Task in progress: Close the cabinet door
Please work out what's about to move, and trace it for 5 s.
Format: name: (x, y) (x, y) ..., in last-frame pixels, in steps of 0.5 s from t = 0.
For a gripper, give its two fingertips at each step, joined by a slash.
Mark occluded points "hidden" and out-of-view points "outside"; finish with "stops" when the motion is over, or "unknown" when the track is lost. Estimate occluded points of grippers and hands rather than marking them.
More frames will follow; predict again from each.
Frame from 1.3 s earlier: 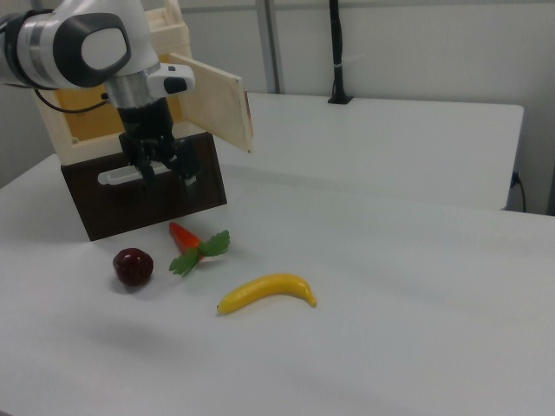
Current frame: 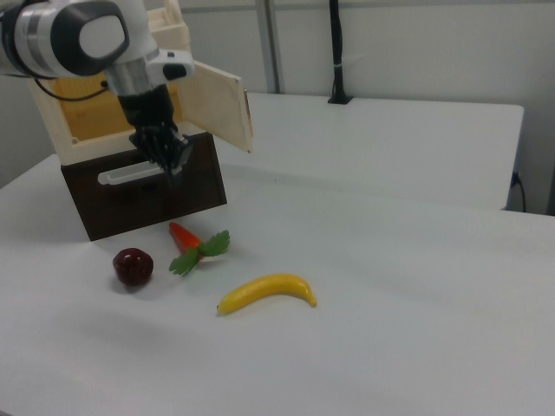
cream cabinet door with orange handle: (212, 101) (212, 101) (212, 101) (210, 102) (199, 107) (183, 112) (158, 112) (141, 107) (123, 101) stops
gripper: (178, 184)/(178, 184) (209, 73)/(209, 73) (231, 52)/(230, 52) (234, 58)/(234, 58) (219, 72)/(219, 72) (190, 82)/(189, 82) (154, 82)/(153, 82) (103, 84)/(103, 84) (98, 79)/(97, 79) stops

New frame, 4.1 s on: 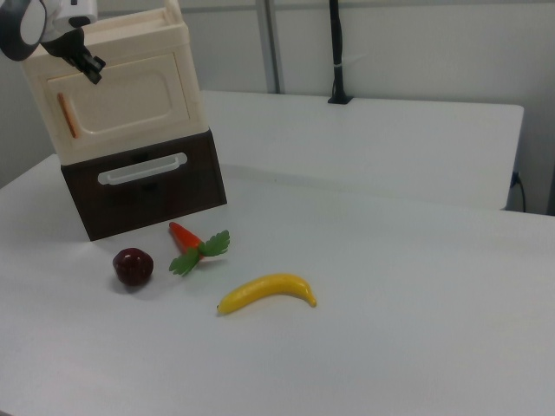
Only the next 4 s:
gripper: (98, 80)/(98, 80) (100, 80)/(100, 79) (100, 78)/(100, 78) (100, 78)/(100, 78) (119, 101)/(119, 101) (151, 152)/(150, 152) (169, 185)/(168, 185) (178, 188)/(173, 187) (188, 184)/(156, 177)

